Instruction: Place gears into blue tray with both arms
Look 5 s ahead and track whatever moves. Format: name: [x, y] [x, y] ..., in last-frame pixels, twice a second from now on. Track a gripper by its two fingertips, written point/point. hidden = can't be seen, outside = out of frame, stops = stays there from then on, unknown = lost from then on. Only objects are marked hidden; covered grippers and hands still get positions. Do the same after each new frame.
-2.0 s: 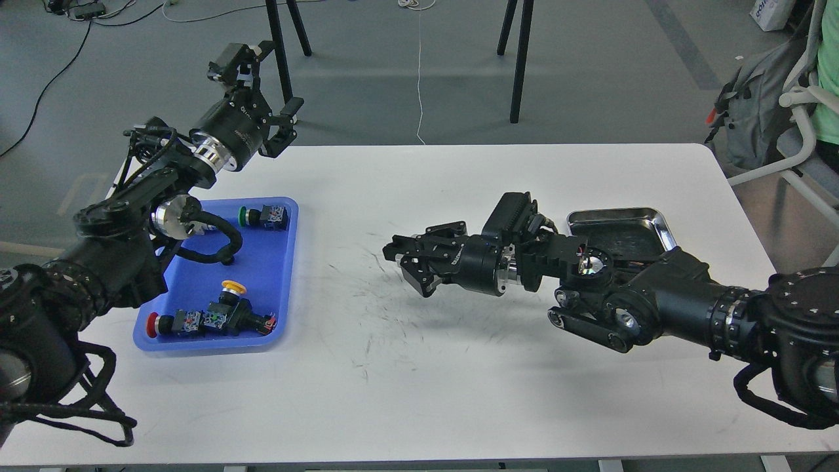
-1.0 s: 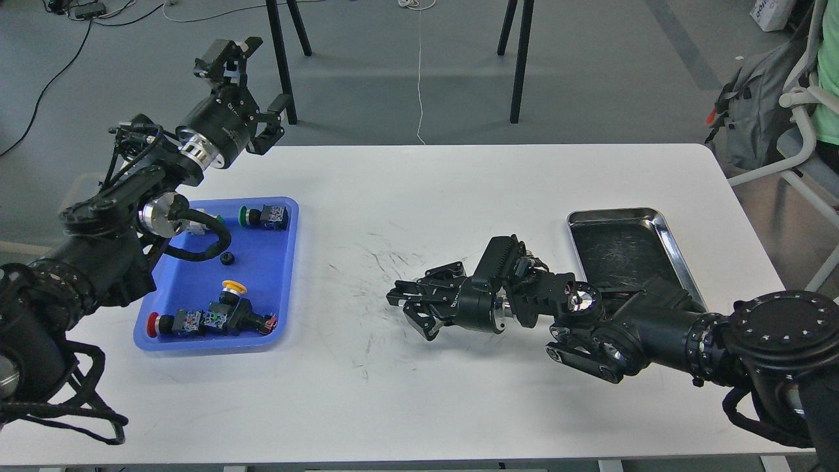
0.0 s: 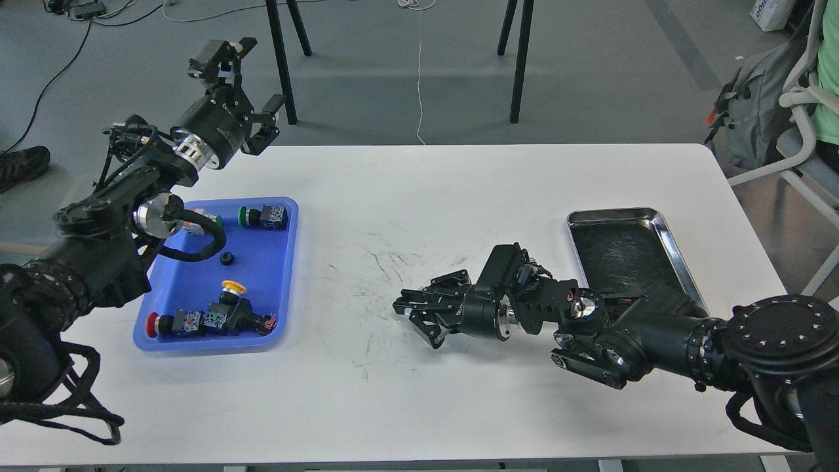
small black gear: [399, 305] [387, 297] stops
robot's left gripper: [250, 44]/[277, 96] [249, 43]/[276, 95] [253, 45]/[278, 97] [255, 48]/[279, 100] [306, 74]/[313, 123] [383, 103]/[372, 143] [327, 17]/[337, 73] [317, 70]/[324, 120] [423, 154]/[398, 174] [452, 230]/[423, 237] [463, 221]/[435, 225]
robot's right gripper: [395, 315]/[405, 297] [383, 294]/[405, 265] [377, 190]/[410, 180] [473, 121]/[498, 140] [596, 98]/[603, 140] [633, 108]/[631, 155] [642, 119]/[640, 164] [643, 116]/[641, 162] [665, 103]/[651, 151] stops

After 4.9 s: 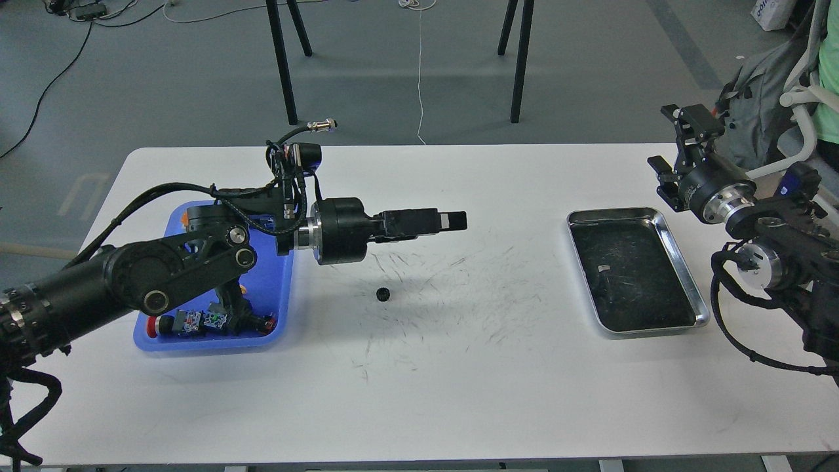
robot's left gripper: [464, 219]/[435, 224] [453, 326]/[427, 289] [419, 289]/[395, 258] [410, 297]/[388, 267] [402, 302]/[381, 273] [401, 303]/[383, 278] [398, 305]/[382, 284] [400, 299]/[385, 279] [400, 298]/[387, 279] [395, 302]/[384, 287] [391, 305]/[386, 298]
robot's right gripper: [664, 109]/[651, 156] [674, 99]/[656, 146] [673, 97]/[654, 145] [671, 98]/[652, 145] [709, 100]/[676, 145] [700, 111]/[668, 155] [698, 112]/[667, 156] [698, 112]/[666, 156] [695, 115]/[665, 159] stops

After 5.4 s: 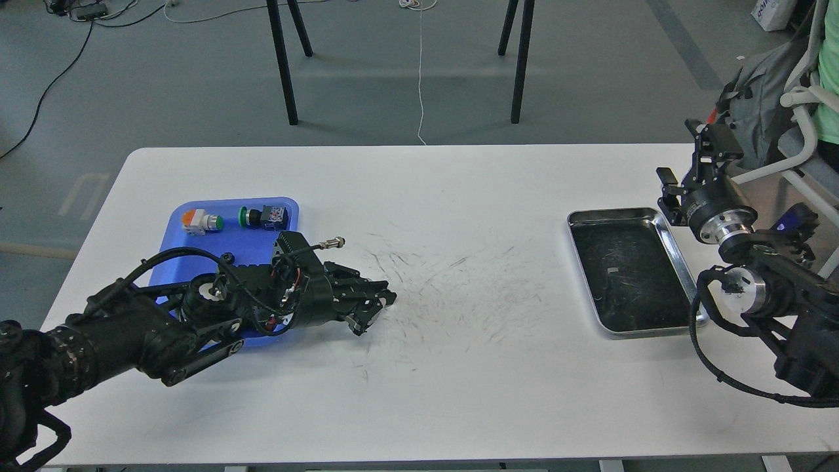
small black gear: [385, 294] [348, 227] [275, 237] [232, 248] [214, 260] [207, 266] [204, 275] stops
robot's left gripper: [391, 298]/[386, 292] [357, 227]/[351, 222] [263, 218]/[256, 214] [239, 250]/[232, 246] [214, 263]/[206, 260] [211, 267]/[200, 262] [215, 270]/[191, 260] [199, 189]/[165, 188] [208, 93]/[188, 120] [246, 2]/[257, 53] [302, 6]/[327, 66]
robot's right gripper: [688, 122]/[661, 166] [685, 120]/[658, 164] [685, 117]/[658, 161] [682, 118]/[656, 162] [680, 119]/[654, 163] [671, 120]/[646, 164] [666, 121]/[642, 165] [663, 117]/[639, 161] [667, 111]/[642, 156] [674, 101]/[648, 148] [679, 96]/[652, 143]

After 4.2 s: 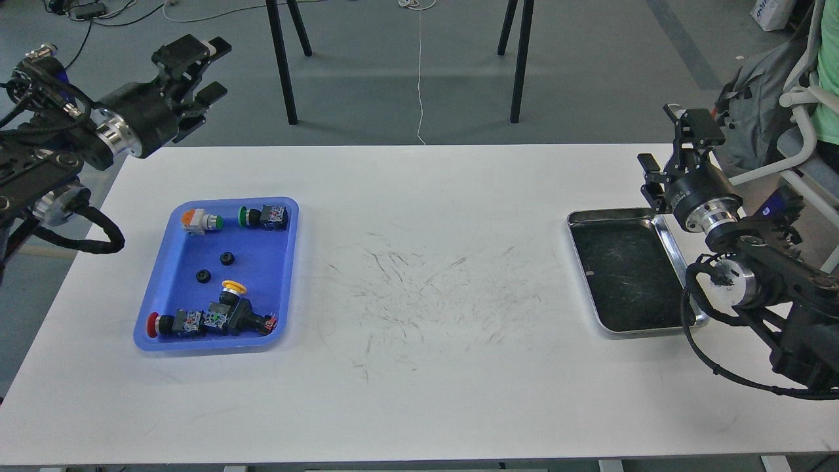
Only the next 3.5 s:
robot's left gripper: [222, 43]/[219, 84] [288, 12]/[304, 69] [303, 4]/[336, 62] [316, 38]/[344, 91] [282, 55]/[309, 106] [272, 51]/[301, 103] [297, 39]/[325, 93] [351, 35]/[367, 91]
robot's right gripper: [668, 107]/[642, 152] [677, 97]/[650, 144] [679, 88]/[651, 135] [690, 63]/[655, 112] [708, 65]/[664, 112] [680, 86]/[639, 132] [666, 100]/[627, 145] [663, 111]/[625, 156]

